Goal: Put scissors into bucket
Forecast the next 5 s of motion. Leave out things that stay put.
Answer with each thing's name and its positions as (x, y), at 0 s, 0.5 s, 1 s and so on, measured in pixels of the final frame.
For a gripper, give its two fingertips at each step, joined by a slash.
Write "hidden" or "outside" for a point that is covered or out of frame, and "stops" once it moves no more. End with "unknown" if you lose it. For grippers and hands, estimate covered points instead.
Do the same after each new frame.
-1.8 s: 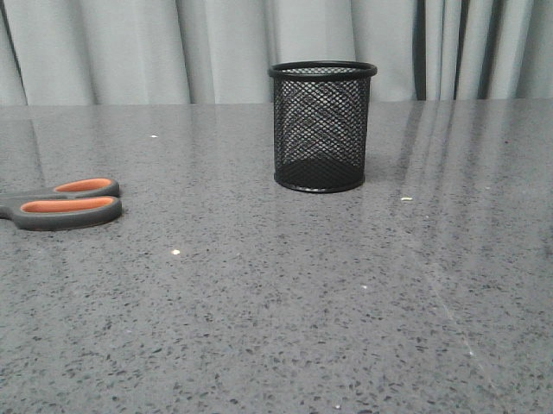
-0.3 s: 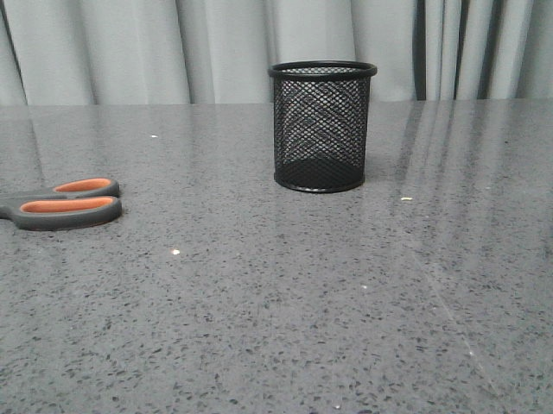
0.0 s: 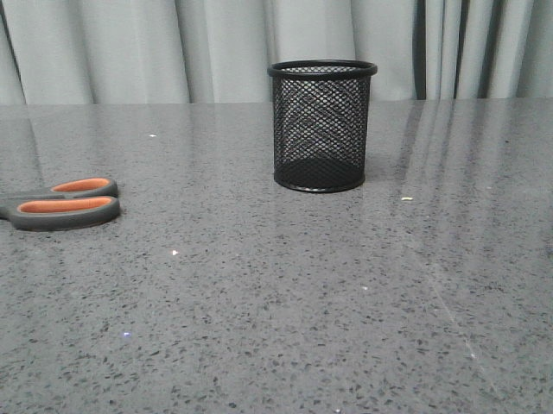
robot's left gripper: outside outside outside outside outside outside outside (5, 179)/outside (16, 193)/outside (11, 196)/outside (11, 196)/outside

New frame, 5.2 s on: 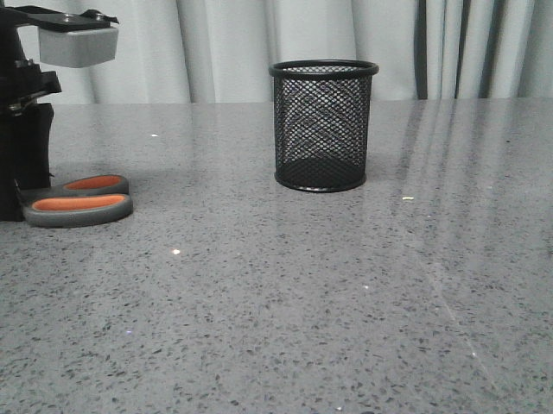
grey and orange scissors: (65, 202) (60, 180) (64, 88) hidden hidden hidden hidden hidden hidden hidden hidden
robot's left gripper: (10, 196)/outside (5, 184)/outside (1, 102)/outside outside outside outside outside outside outside outside outside

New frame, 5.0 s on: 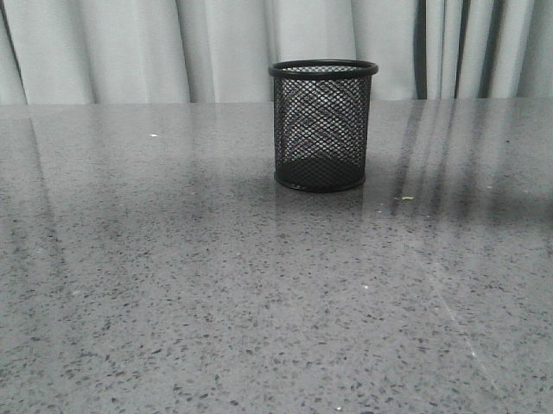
grey and orange scissors: hidden hidden hidden hidden (373, 16) (376, 27) (378, 43) (365, 48) (358, 58) (358, 61) (365, 61)

